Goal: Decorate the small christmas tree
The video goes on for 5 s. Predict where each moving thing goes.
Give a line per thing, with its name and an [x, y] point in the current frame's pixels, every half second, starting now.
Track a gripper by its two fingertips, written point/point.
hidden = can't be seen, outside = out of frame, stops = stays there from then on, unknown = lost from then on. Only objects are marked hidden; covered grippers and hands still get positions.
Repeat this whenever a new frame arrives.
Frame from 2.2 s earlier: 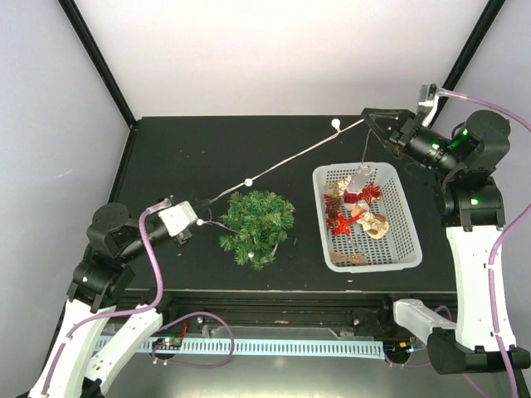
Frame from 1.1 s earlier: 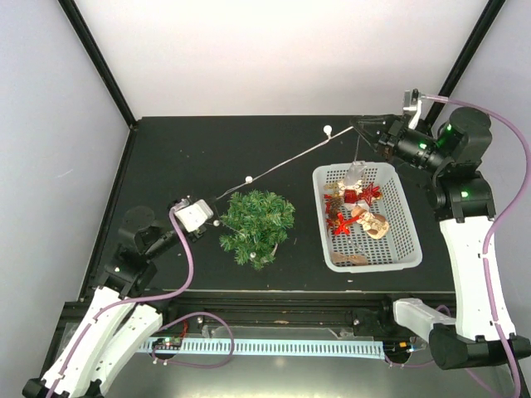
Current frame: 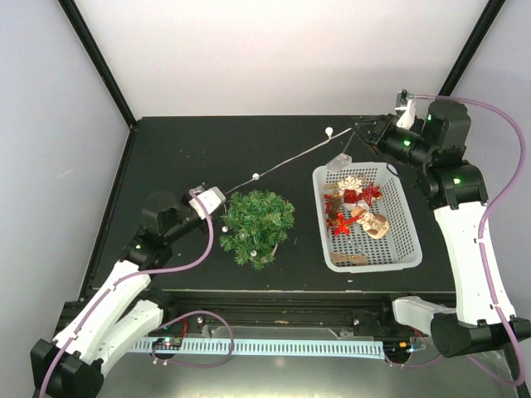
string lights with clear battery box: [292, 159] [297, 162] [300, 171] [304, 182] [304, 188] [303, 195] [289, 214] [281, 230] [273, 239] [267, 231] [271, 246]
left gripper: [225, 192]/[227, 196] [229, 192]/[231, 195] [232, 193]/[233, 197] [235, 195]/[237, 199] [230, 187]/[234, 193] [223, 176]/[228, 183] [210, 152]/[220, 158] [221, 171]/[225, 187] [237, 201]/[234, 228] [254, 234]/[250, 260] [272, 229]/[273, 249]
right gripper: [351, 123]/[353, 129] [352, 128]/[353, 134] [356, 133]/[358, 140] [361, 139]/[362, 146] [362, 152]/[363, 159] [360, 171]/[362, 178] [328, 210]/[330, 215] [304, 222]/[306, 227] [284, 226]/[286, 231] [273, 221]/[274, 226] [270, 222]/[272, 227]

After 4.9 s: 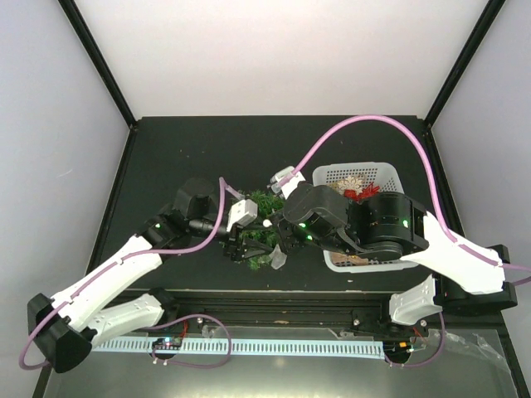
string lights with clear battery box: [272, 245] [268, 246] [265, 247] [264, 242] [259, 247] [252, 255] [245, 246] [238, 237] [234, 229] [235, 223] [236, 217]
left gripper: [271, 229]/[272, 250] [277, 231]/[276, 245] [278, 242]/[277, 246] [273, 250]/[271, 254] [260, 263]/[258, 267] [238, 275]/[235, 278] [223, 258]/[220, 261] [207, 239]/[205, 243] [201, 221]/[199, 225] [209, 202]/[208, 206] [218, 183]/[217, 187]
right gripper: [270, 221]/[272, 226] [269, 223]/[271, 228] [279, 221]/[282, 235] [284, 223]/[287, 237] [297, 213]/[302, 227] [302, 213]/[307, 227] [300, 212]/[304, 226] [297, 211]/[301, 225] [295, 210]/[298, 224] stops

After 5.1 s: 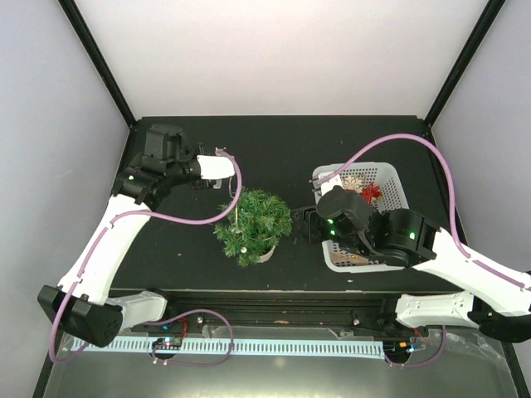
string lights with clear battery box: [236, 216] [240, 209] [244, 202] [247, 199] stops
left gripper: [221, 177]/[219, 182] [233, 162]/[233, 166] [248, 153]/[249, 157] [254, 150]/[254, 153] stops
right gripper: [290, 211]/[294, 225] [290, 211]/[293, 225] [288, 205]/[291, 221] [271, 191]/[278, 206] [251, 175]/[263, 189] [249, 171]/[256, 183] [248, 166]/[251, 178] [248, 164]/[250, 176] [248, 162]/[250, 175] [245, 162]/[246, 173] [244, 162]/[245, 171]

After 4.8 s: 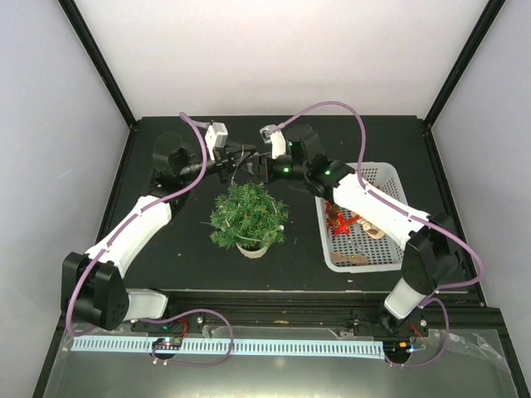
string lights with clear battery box: [248, 197] [248, 197] [250, 197] [251, 197] [255, 198] [263, 199] [265, 212] [265, 209] stops
left gripper: [256, 147]/[256, 151] [256, 147]/[256, 151] [252, 143]/[253, 151] [248, 140]/[252, 149] [243, 137]/[250, 147] [239, 133]/[248, 143] [237, 127]/[246, 138] [234, 129]/[242, 143] [232, 161]/[235, 173] [234, 168]/[236, 179] [239, 171]/[240, 182]
right gripper: [242, 162]/[244, 172] [246, 163]/[247, 169] [252, 164]/[253, 170] [257, 164]/[258, 169] [266, 167]/[267, 172] [281, 175]/[283, 181] [278, 202]/[281, 207] [281, 197]/[285, 202] stops

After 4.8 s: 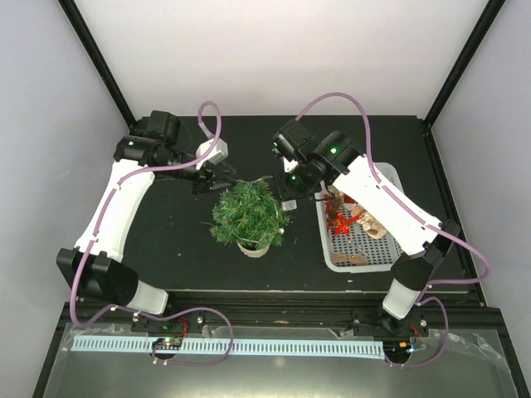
string lights with clear battery box: [264, 206] [265, 209] [270, 218] [269, 229] [264, 235] stops
left gripper: [236, 171]/[237, 182] [244, 172]/[245, 182] [247, 168]/[250, 179] [247, 167]/[251, 178] [246, 168]/[249, 180] [244, 169]/[248, 180] [234, 161]/[238, 173] [210, 162]/[214, 170] [188, 171]/[192, 174] [186, 193]/[189, 196] [191, 169]/[193, 173]
right gripper: [280, 197]/[285, 199] [284, 201]/[289, 204] [286, 213]/[291, 216] [281, 231]/[286, 233] [271, 240]/[276, 242] [264, 237]/[273, 239] [272, 220]/[282, 225] [295, 207]/[301, 216] [313, 203]/[318, 216] [341, 207]/[346, 218] [357, 193]/[367, 203]

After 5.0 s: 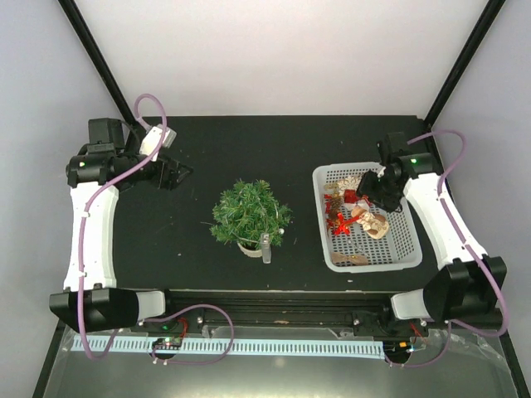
left gripper: [191, 167]/[193, 171] [194, 157]/[196, 160] [198, 151]/[199, 154] [202, 150]/[202, 153] [203, 150]/[203, 153] [204, 151]/[204, 153] [204, 150]/[204, 153] [204, 151]/[204, 153] [204, 153]/[204, 156] [205, 156]/[203, 160] [206, 158]/[203, 163]
right gripper: [358, 192]/[368, 201] [368, 189]/[377, 199] [370, 187]/[377, 198] [368, 187]/[375, 198] [368, 187]/[375, 198] [369, 187]/[374, 196] [370, 186]/[376, 195] [370, 187]/[376, 196] [370, 188]/[375, 196] [370, 185]/[374, 191] [370, 183]/[373, 188]

